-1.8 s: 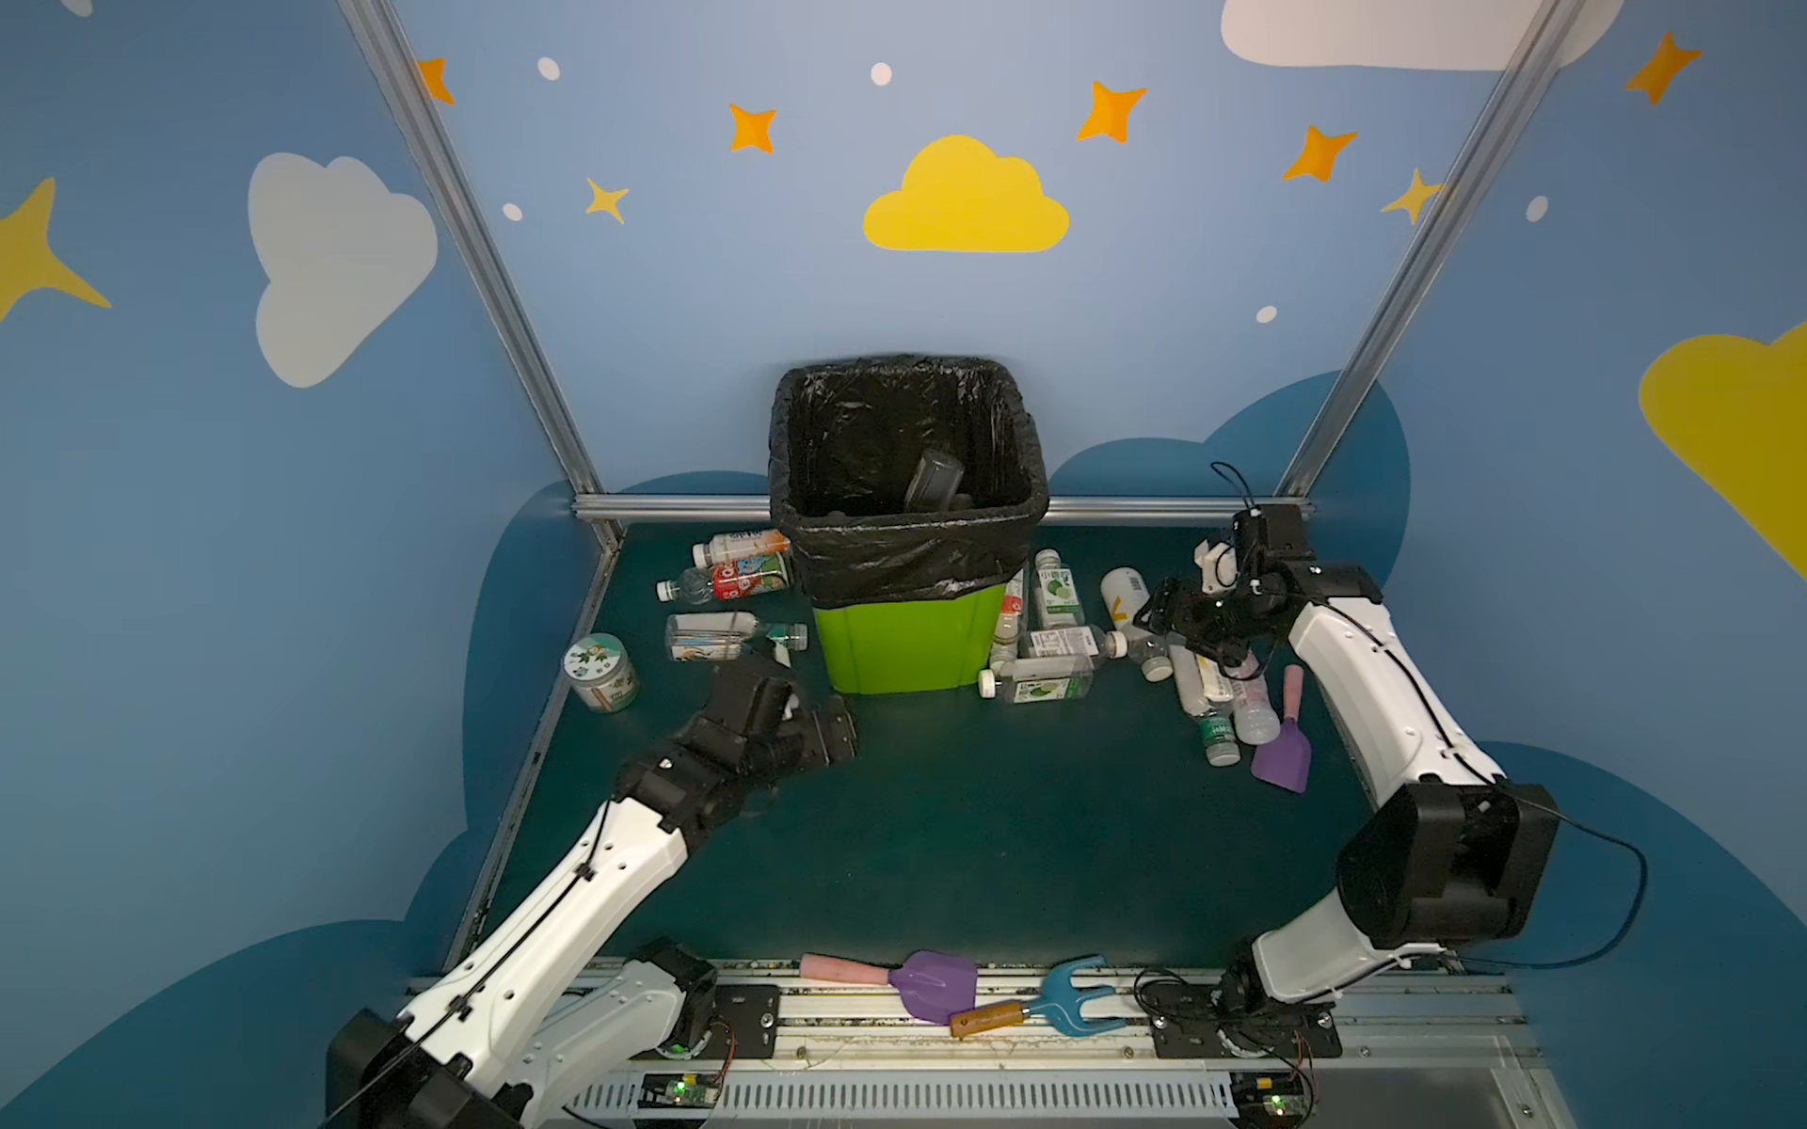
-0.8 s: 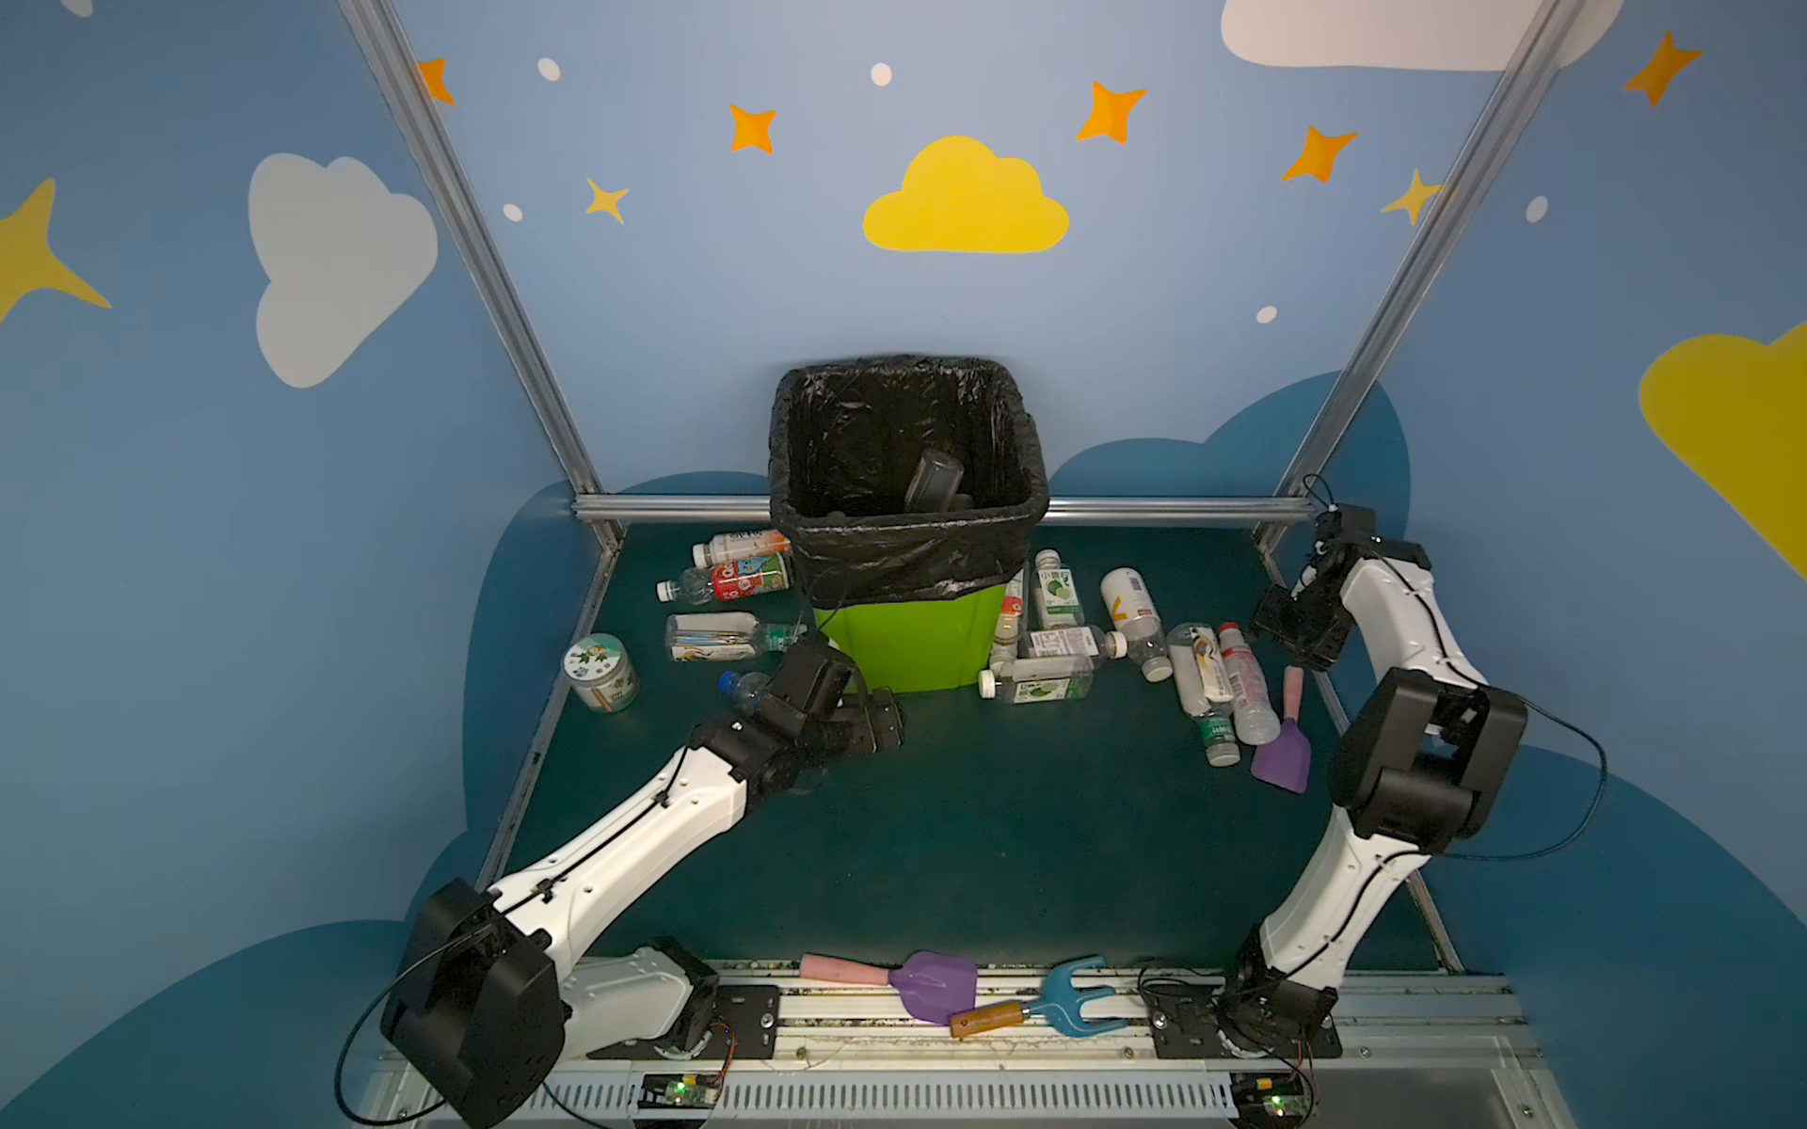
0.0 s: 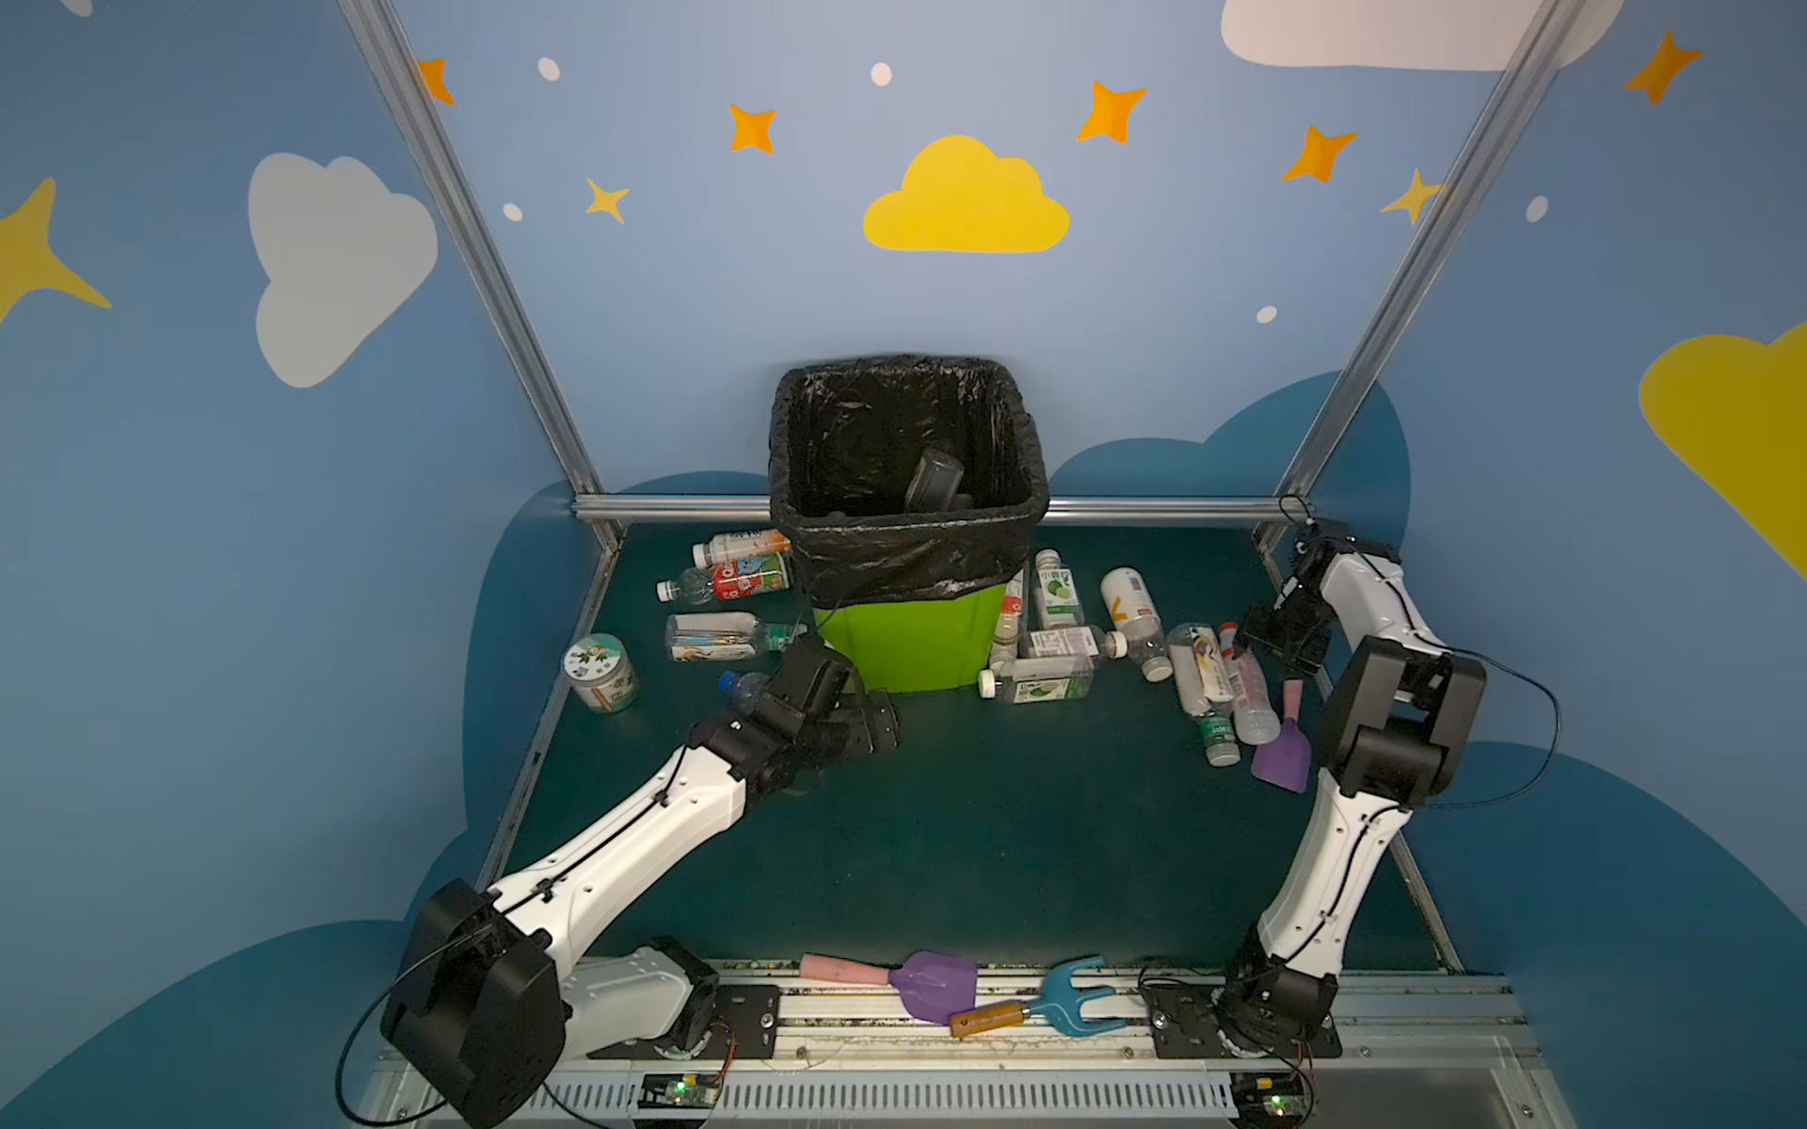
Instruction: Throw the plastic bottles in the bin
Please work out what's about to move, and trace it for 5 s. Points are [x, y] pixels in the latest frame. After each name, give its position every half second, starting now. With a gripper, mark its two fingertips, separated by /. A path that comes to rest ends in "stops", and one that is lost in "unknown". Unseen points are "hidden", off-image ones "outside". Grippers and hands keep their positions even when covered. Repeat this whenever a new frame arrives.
white bottle with red cap: [1248, 686] [1246, 688] [1241, 687] [1243, 676] [1260, 621] [1285, 542] [1008, 486] [948, 496] stops
robot's left gripper: [831, 731]/[898, 719] [827, 732]/[894, 720] [820, 734]/[888, 721] [803, 728]/[871, 713] [766, 706]/[836, 687] [742, 696]/[814, 673] [742, 681]/[815, 658] [669, 720]/[740, 681] [697, 784]/[751, 736] [715, 773]/[754, 728] [738, 726]/[771, 690]
robot's right gripper: [1237, 657]/[1277, 675] [1227, 663]/[1267, 682] [1223, 667]/[1253, 682] [1225, 657]/[1249, 671] [1251, 613]/[1275, 629] [1281, 515]/[1302, 531] [1020, 320]/[1061, 320] [1126, 406]/[1168, 419] [1146, 512]/[1186, 528] [1131, 574]/[1173, 589] [1144, 577]/[1186, 593]

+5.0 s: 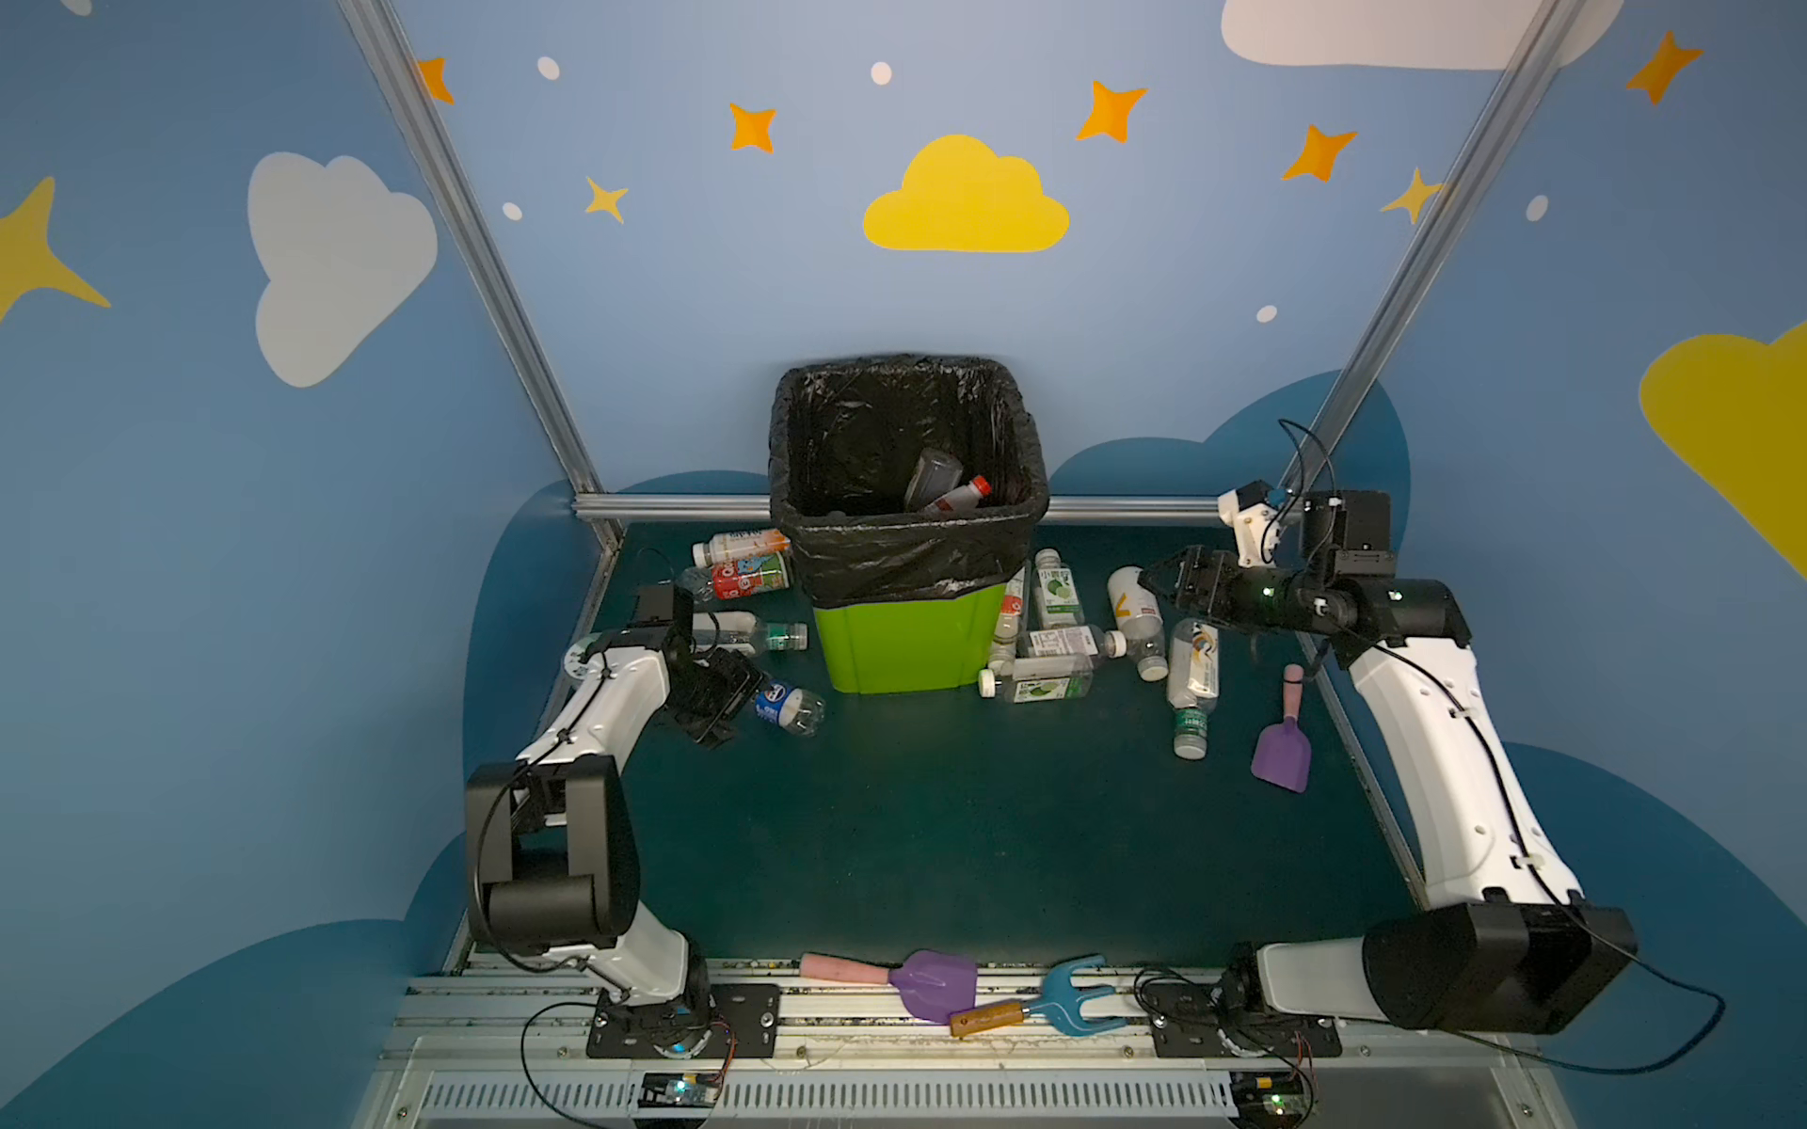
clear bottle with blue label and cap: [774, 700] [774, 700] [774, 703] [774, 705] [741, 687] [638, 623] [694, 404] [885, 488] hidden hidden hidden
robot's left gripper: [738, 726]/[771, 690] [740, 709]/[774, 676] [752, 708]/[789, 679] [761, 712]/[793, 688] [743, 699]/[767, 681] [630, 635]/[657, 609] [699, 387]/[745, 371] [742, 461]/[819, 442] [707, 670]/[782, 647] [725, 768]/[789, 734] [728, 759]/[792, 725]
robot's right gripper: [1144, 577]/[1186, 593] [1161, 585]/[1203, 605] [1182, 579]/[1221, 604] [1191, 571]/[1222, 602] [1192, 568]/[1222, 600] [1199, 562]/[1229, 594] [1196, 556]/[1225, 588] [1196, 572]/[1230, 604] [1197, 633]/[1244, 663] [1189, 655]/[1237, 684] [1185, 649]/[1231, 676]

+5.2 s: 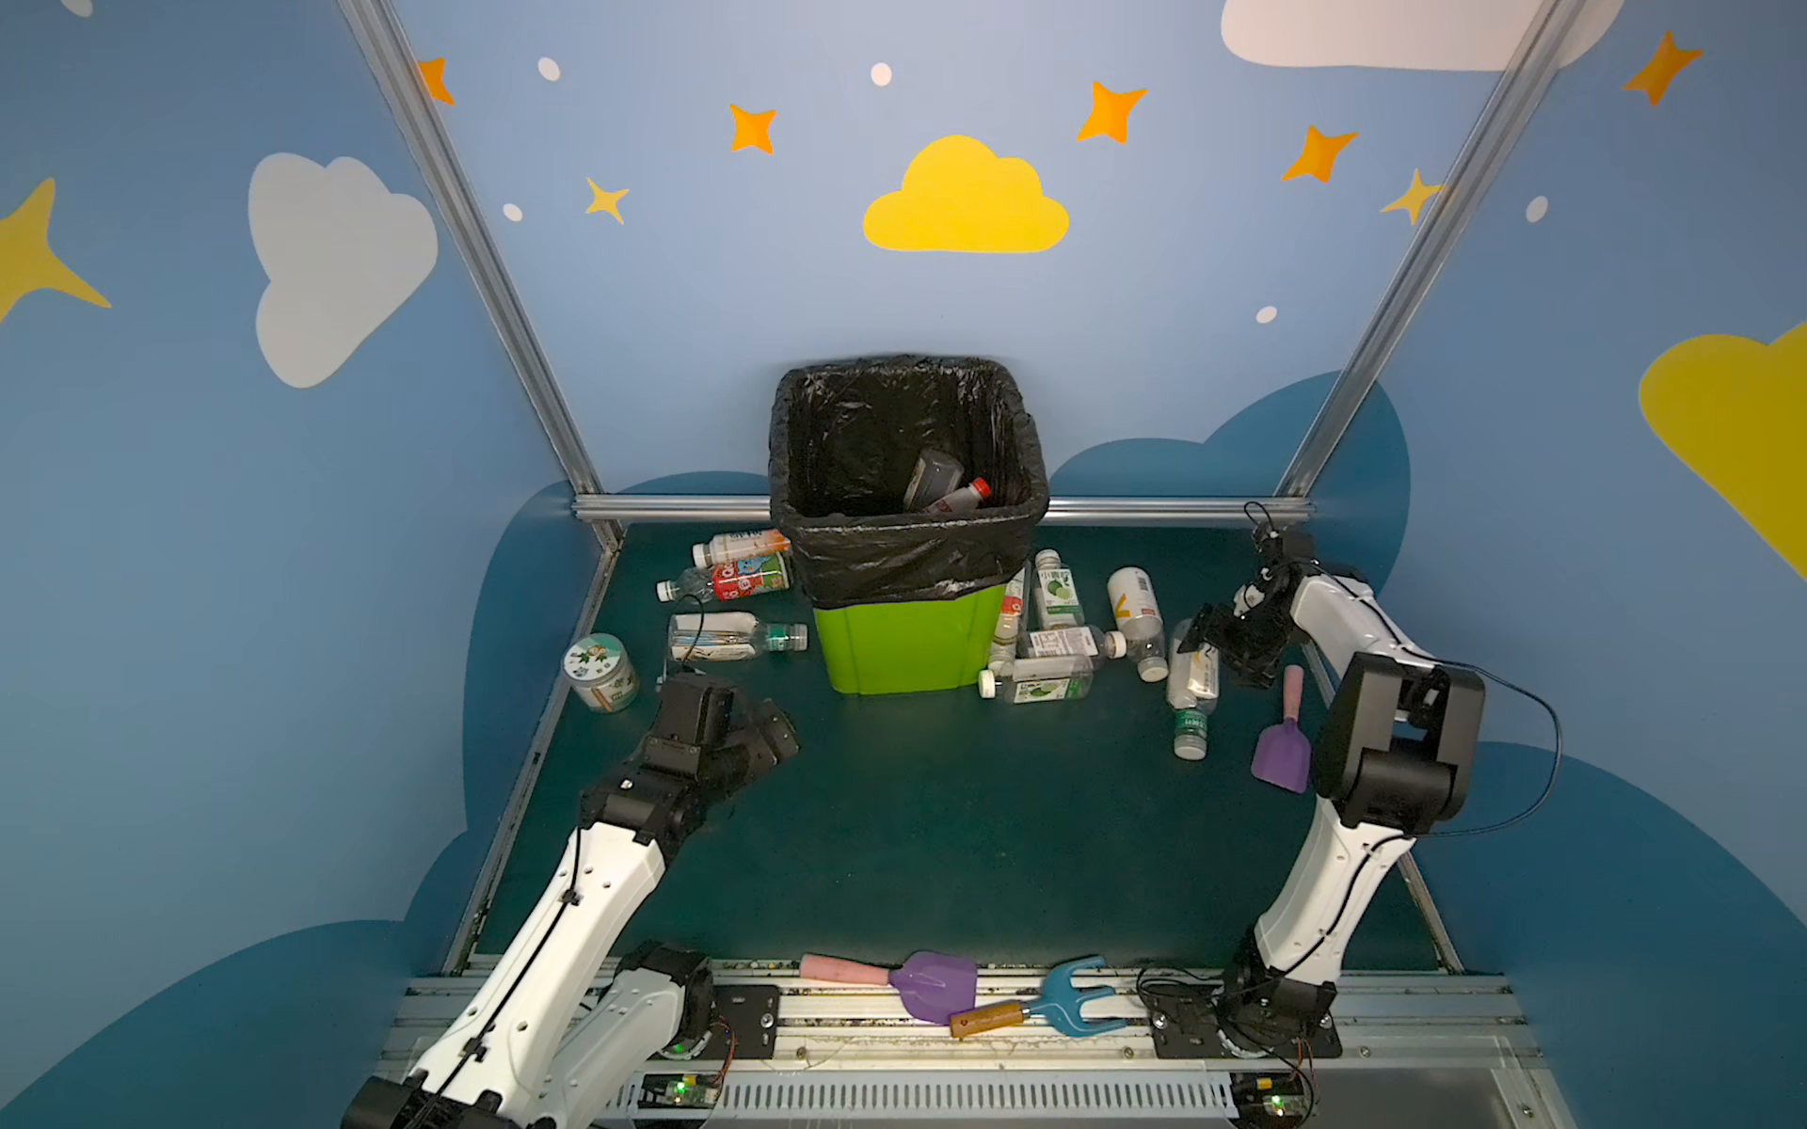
clear bottle with green neck band: [1194, 686] [1194, 686] [1246, 641] [1310, 581] [1028, 414] [839, 508] stops
robot's left gripper: [729, 758]/[793, 724] [730, 760]/[793, 725] [728, 758]/[791, 722] [721, 732]/[786, 697] [716, 718]/[783, 685] [678, 720]/[742, 674] [693, 747]/[733, 689] [692, 694]/[719, 634] [694, 671]/[718, 613] [700, 665]/[725, 609] [699, 655]/[723, 601]
robot's right gripper: [1183, 650]/[1228, 677] [1178, 655]/[1221, 681] [1190, 660]/[1218, 678] [1313, 555]/[1335, 581] [1096, 303]/[1129, 315] [1143, 373]/[1180, 395] [1140, 465]/[1174, 482] [1139, 482]/[1169, 502] [1170, 480]/[1195, 509] [1174, 477]/[1193, 510] [1187, 478]/[1204, 513]

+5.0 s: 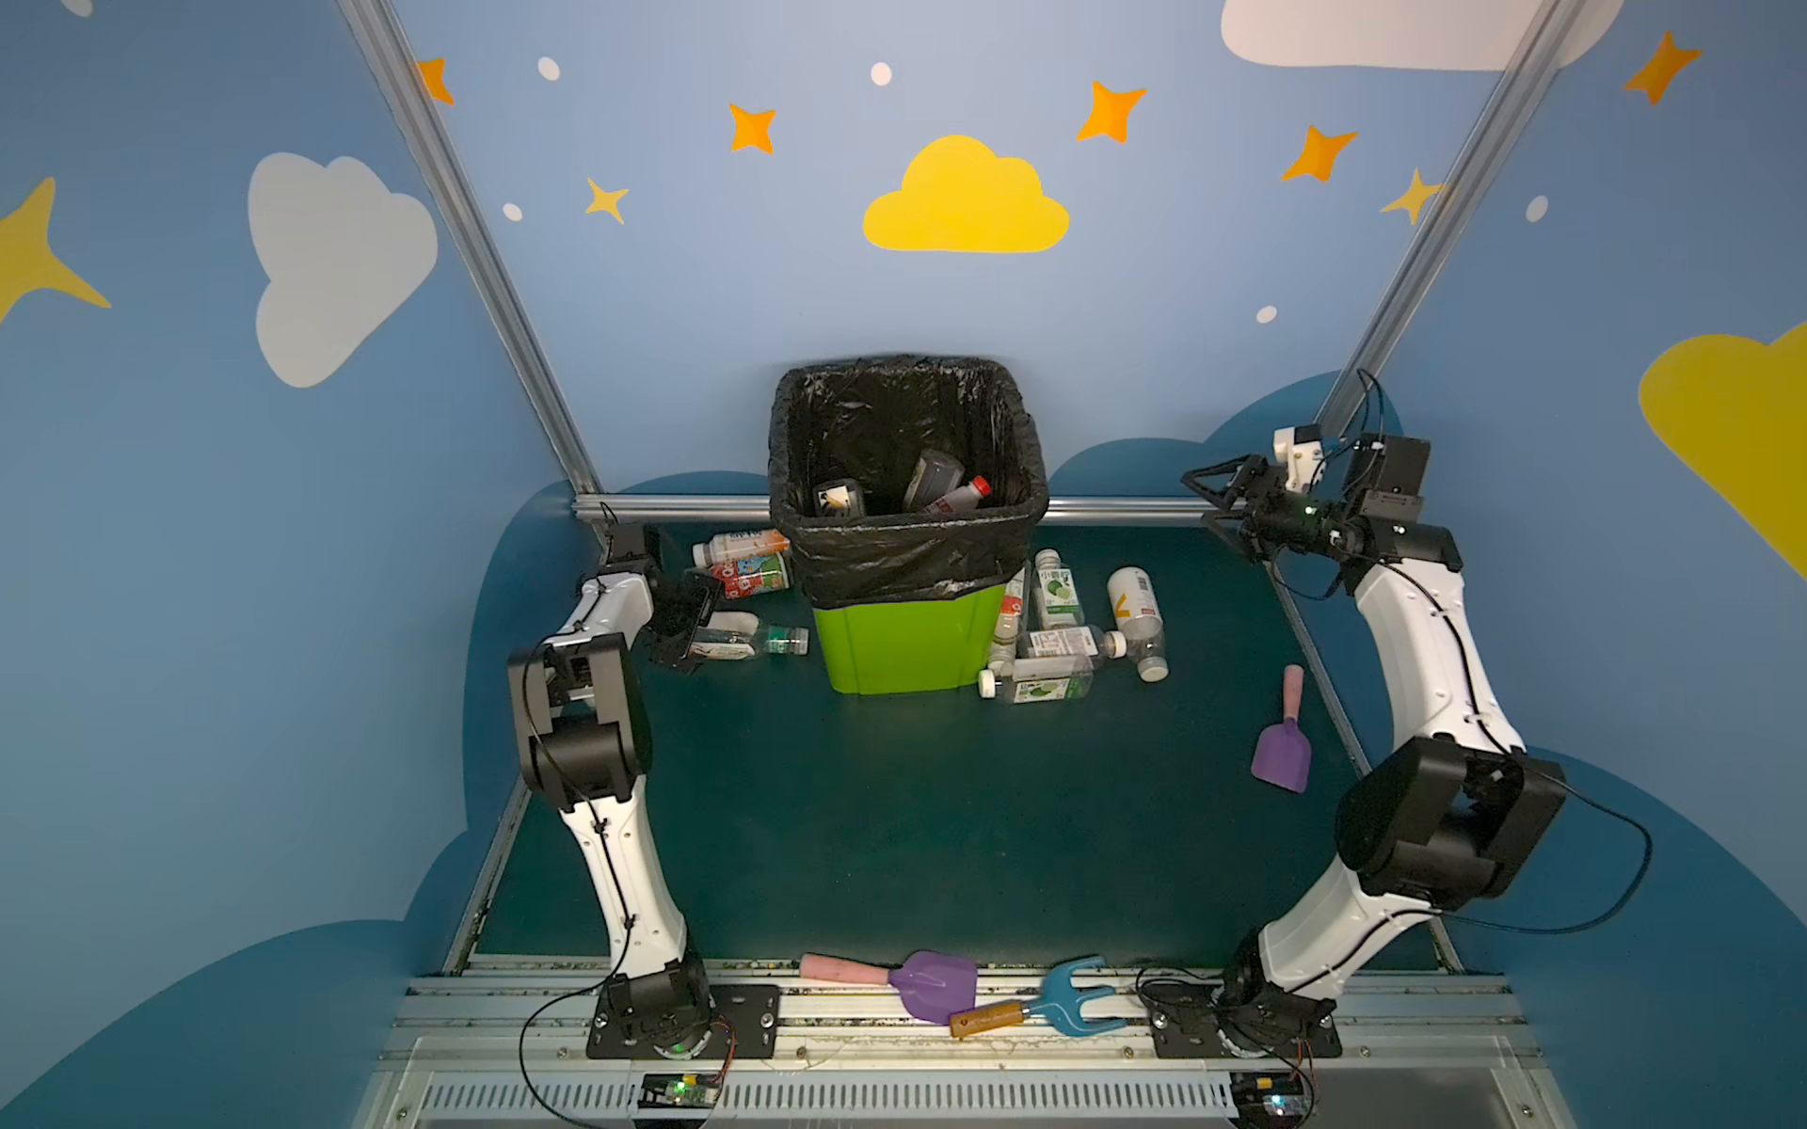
clear bottle with green neck band: [734, 638] [734, 641] [726, 634] [664, 566] [613, 444] [901, 449] [878, 505] stops
robot's left gripper: [699, 655]/[723, 601] [704, 658]/[728, 610] [709, 655]/[727, 621] [626, 577]/[647, 538] [533, 383]/[563, 343] [753, 407]/[822, 372] [610, 555]/[688, 513] [715, 768]/[771, 720] [716, 758]/[771, 711] stops
robot's right gripper: [1187, 478]/[1204, 513] [1194, 485]/[1209, 522] [1202, 482]/[1218, 519] [1206, 483]/[1223, 520] [1208, 483]/[1225, 520] [1195, 487]/[1214, 523] [1187, 521]/[1216, 554] [1144, 593]/[1189, 616] [1130, 587]/[1177, 604] [1112, 609]/[1158, 621] [1131, 614]/[1162, 625]

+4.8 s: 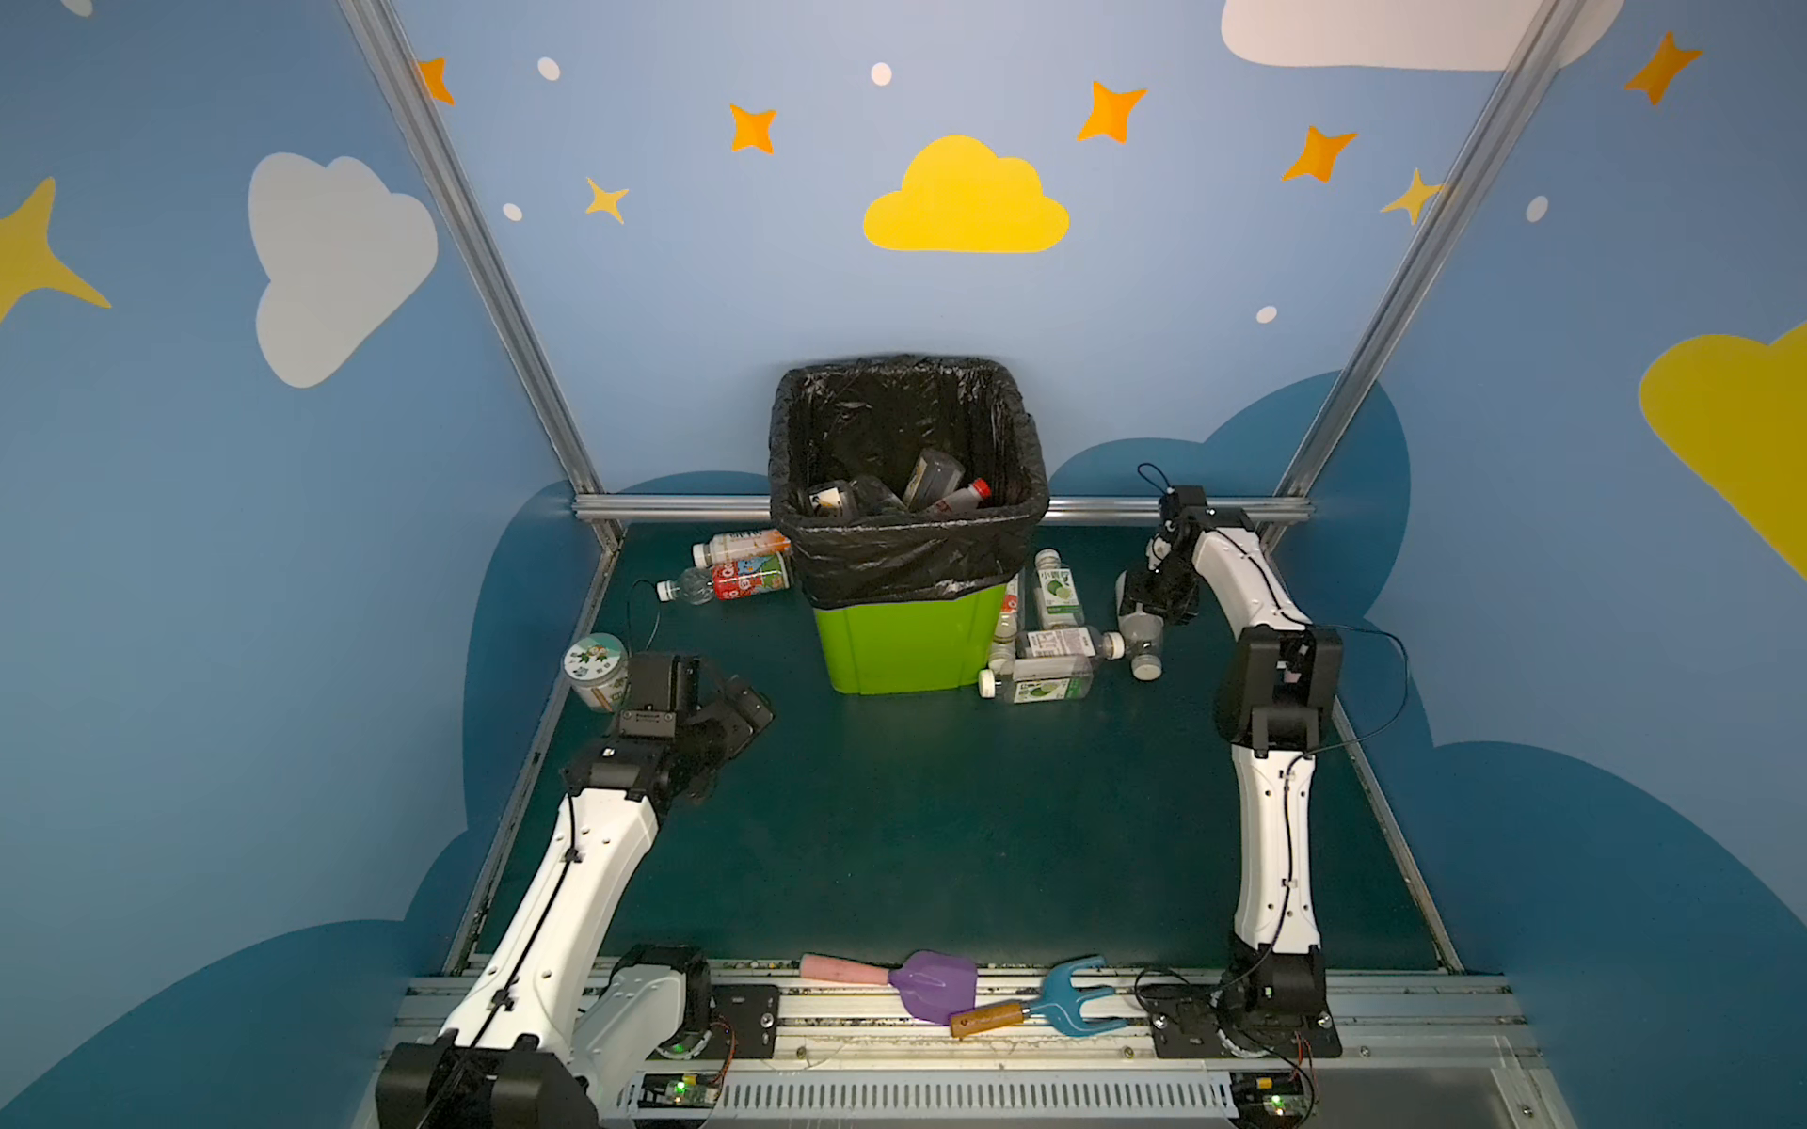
bottle with white and yellow label: [1141, 621] [1197, 584] [1160, 342] [930, 464] [884, 491] stops
bottle with red and green label: [726, 579] [726, 579] [726, 579] [726, 579] [726, 579] [726, 579] [726, 579] [726, 579] [720, 583] [701, 602] [659, 578]
robot's left gripper: [714, 752]/[768, 704] [708, 748]/[764, 701] [686, 712]/[747, 666] [667, 702]/[727, 653] [678, 694]/[717, 636] [691, 619]/[712, 561] [727, 605]/[745, 552] [736, 594]/[752, 543] [741, 604]/[754, 563] [721, 635]/[734, 605] [681, 602]/[697, 571]
robot's right gripper: [1121, 612]/[1152, 620] [1185, 568]/[1214, 585] [1135, 326]/[1169, 338] [1094, 386]/[1129, 409] [1191, 441]/[1229, 459] [1185, 470]/[1217, 494] [1198, 464]/[1224, 496] [1219, 465]/[1240, 500] [1247, 472]/[1263, 512] stops

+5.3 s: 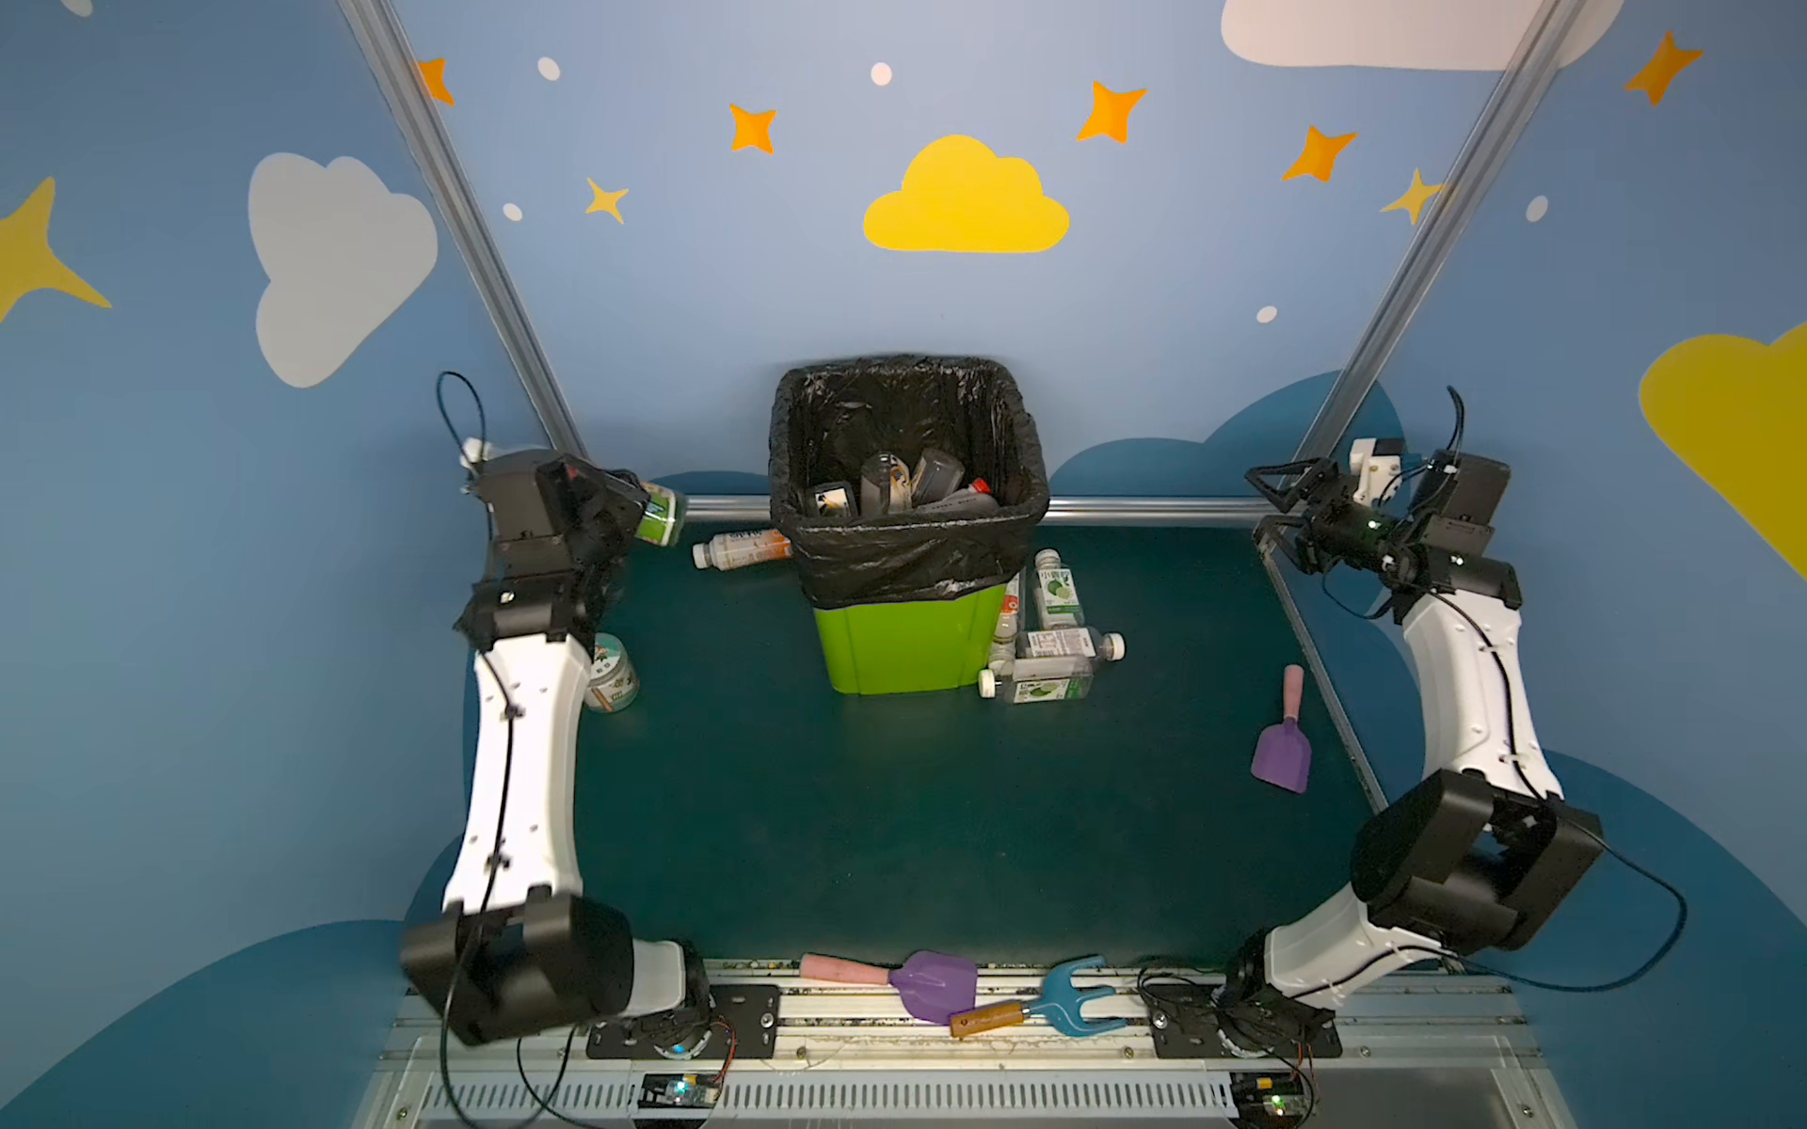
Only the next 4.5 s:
bottle with red and green label: [598, 494] [669, 198] [886, 461] stops
robot's left gripper: [608, 509]/[627, 475] [703, 247]/[752, 222] [701, 392]/[783, 365] [642, 614]/[717, 575] [701, 772]/[745, 717] stops
robot's right gripper: [1252, 474]/[1265, 517] [1224, 470]/[1240, 510] [1224, 473]/[1244, 512] [1185, 500]/[1213, 534] [1103, 575]/[1145, 601] [1064, 624]/[1109, 645] [1034, 640]/[1081, 650] [1023, 663]/[1068, 672] [999, 703]/[1044, 713] [1004, 726]/[1043, 722]

